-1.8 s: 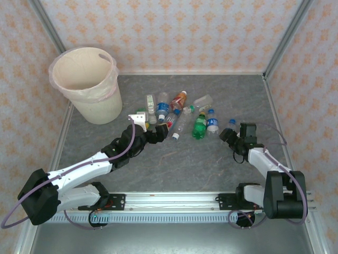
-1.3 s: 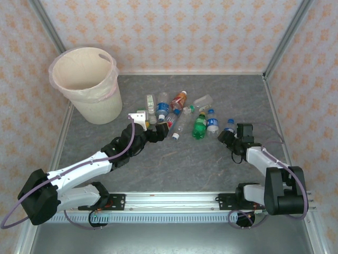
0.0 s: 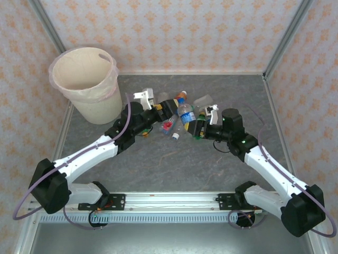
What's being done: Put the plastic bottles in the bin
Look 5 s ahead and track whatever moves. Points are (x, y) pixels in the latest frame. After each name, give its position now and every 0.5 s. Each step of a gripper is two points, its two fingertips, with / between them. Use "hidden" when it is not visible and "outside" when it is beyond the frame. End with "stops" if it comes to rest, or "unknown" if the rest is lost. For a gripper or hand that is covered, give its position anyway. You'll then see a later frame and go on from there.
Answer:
blue-label water bottle with blue cap: (186, 115) (186, 115) (185, 115) (184, 115) (183, 115) (170, 107) (142, 91) (109, 74) (96, 66) hidden hidden
robot's left gripper: (164, 105)/(176, 101) (170, 102)/(178, 99) (173, 100)/(180, 97) (175, 99)/(180, 97) (177, 98)/(179, 97) (166, 92)/(170, 91) (129, 70)/(135, 68) (74, 49)/(82, 44) (67, 43)/(75, 38) (71, 48)/(87, 40) (82, 52)/(102, 40)
robot's right gripper: (186, 126)/(193, 127) (184, 125)/(190, 126) (184, 125)/(190, 126) (184, 126)/(190, 127) (183, 126)/(192, 127) (188, 121)/(200, 123) (190, 119)/(202, 121) (191, 117)/(202, 119) (190, 117)/(202, 119) (189, 116)/(200, 119) (188, 114)/(200, 119)

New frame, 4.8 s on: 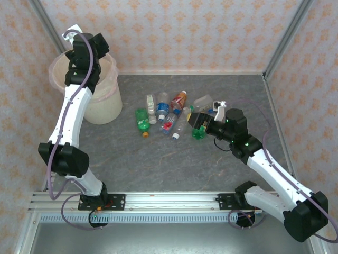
blue-label water bottle with blue cap: (212, 124) (212, 124) (212, 124) (212, 124) (212, 124) (213, 123) (213, 122) (213, 122) (214, 121) (207, 117) (201, 113)
robot's left gripper: (74, 50)/(95, 38) (114, 72)/(133, 64) (145, 104)/(161, 101) (151, 118)/(167, 117) (151, 119)/(167, 117) (151, 118)/(167, 117) (151, 119)/(167, 117) (151, 119)/(167, 117) (151, 119)/(167, 117) (151, 118)/(167, 117) (153, 115)/(168, 113)
robot's right gripper: (188, 116)/(200, 120) (194, 111)/(205, 119) (201, 114)/(212, 125) (210, 119)/(224, 129) (211, 123)/(222, 132) (209, 125)/(220, 133) (209, 123)/(221, 131) (210, 123)/(219, 129) (209, 122)/(220, 130) (209, 124)/(218, 130) (208, 114)/(216, 119)

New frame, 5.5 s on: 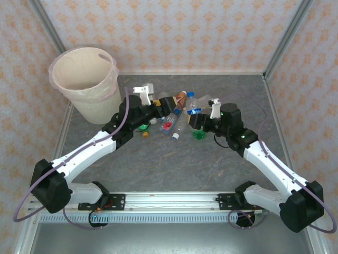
blue-label water bottle with blue cap: (194, 109) (190, 112) (186, 114) (185, 115) (183, 114) (170, 105) (153, 94) (115, 77) (95, 67) (90, 67) hidden
robot's left gripper: (163, 101)/(175, 99) (176, 100)/(185, 99) (182, 99)/(187, 99) (183, 100)/(187, 99) (183, 99)/(187, 99) (179, 94)/(183, 94) (144, 73)/(149, 71) (97, 57)/(102, 54) (68, 46)/(74, 42) (71, 47)/(77, 44) (67, 56)/(85, 47)
robot's right gripper: (190, 118)/(199, 118) (181, 123)/(190, 122) (181, 125)/(190, 123) (181, 126)/(190, 123) (181, 125)/(192, 123) (184, 123)/(199, 121) (192, 118)/(207, 117) (190, 116)/(206, 115) stops

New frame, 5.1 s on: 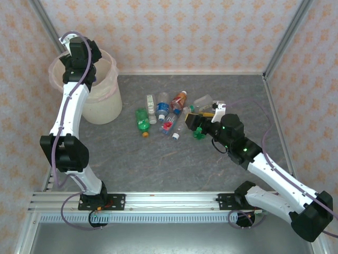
green soda bottle with yellow cap: (200, 126) (200, 126) (200, 126) (200, 126) (200, 126) (200, 126) (201, 124) (199, 121) (192, 121) (190, 121) (185, 117)
robot's left gripper: (67, 57)/(87, 46) (93, 65)/(114, 56) (121, 92)/(139, 86) (135, 111)/(153, 109) (137, 117)/(154, 116) (138, 116)/(155, 114) (141, 115)/(157, 111) (157, 110)/(168, 107) (177, 108)/(185, 106) (185, 108)/(191, 107) (182, 104)/(187, 104)
robot's right gripper: (188, 114)/(203, 114) (189, 113)/(204, 114) (190, 112)/(206, 116) (202, 109)/(216, 118) (197, 117)/(209, 125) (195, 126)/(206, 133) (196, 129)/(205, 134) (192, 125)/(201, 127) (186, 132)/(195, 130) (186, 132)/(195, 130) (185, 130)/(200, 127)

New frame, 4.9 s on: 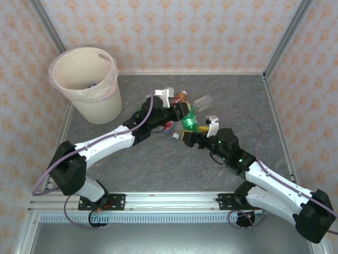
green soda bottle with yellow cap: (189, 120) (167, 105) (119, 77) (94, 72) (89, 72) (102, 84) stops
clear bottle with white cap: (181, 125) (181, 125) (181, 125) (181, 125) (181, 125) (181, 125) (181, 125) (181, 125) (181, 125) (184, 127) (189, 130)
robot's left gripper: (184, 106)/(189, 105) (157, 87)/(163, 86) (100, 63)/(106, 60) (60, 63)/(65, 57) (62, 57)/(69, 48) (65, 66)/(79, 49) (109, 92)/(125, 82) (131, 110)/(149, 106) (131, 111)/(149, 109) (131, 112)/(149, 109) (131, 114)/(147, 110)
robot's right gripper: (184, 131)/(199, 128) (188, 128)/(203, 125) (188, 129)/(203, 126) (186, 127)/(200, 125) (186, 128)/(201, 125) (187, 126)/(203, 127) (187, 126)/(203, 130) (178, 125)/(193, 129) (177, 119)/(190, 125) (179, 126)/(191, 131) (185, 131)/(195, 135)

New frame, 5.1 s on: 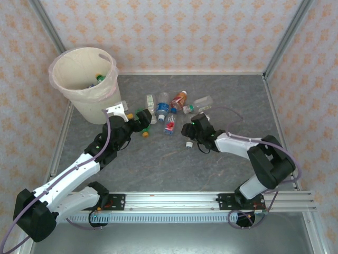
clear bottle with white cap: (190, 130) (184, 124) (171, 128) (168, 128) (165, 125) (147, 102) (109, 75) (84, 61) hidden hidden (79, 87)
robot's left gripper: (132, 115)/(148, 110) (139, 112)/(152, 107) (149, 110)/(160, 107) (158, 113)/(168, 112) (165, 116)/(172, 116) (144, 95)/(153, 94) (95, 64)/(106, 60) (58, 52)/(69, 44) (56, 61)/(75, 48) (74, 68)/(91, 56) (119, 97)/(135, 90)
robot's right gripper: (185, 129)/(195, 133) (179, 123)/(189, 124) (165, 130)/(175, 126) (162, 131)/(173, 126) (160, 129)/(172, 123) (161, 125)/(179, 118) (165, 120)/(182, 112) (167, 124)/(183, 115) (167, 124)/(184, 114) (171, 121)/(188, 113) (179, 119)/(197, 115)

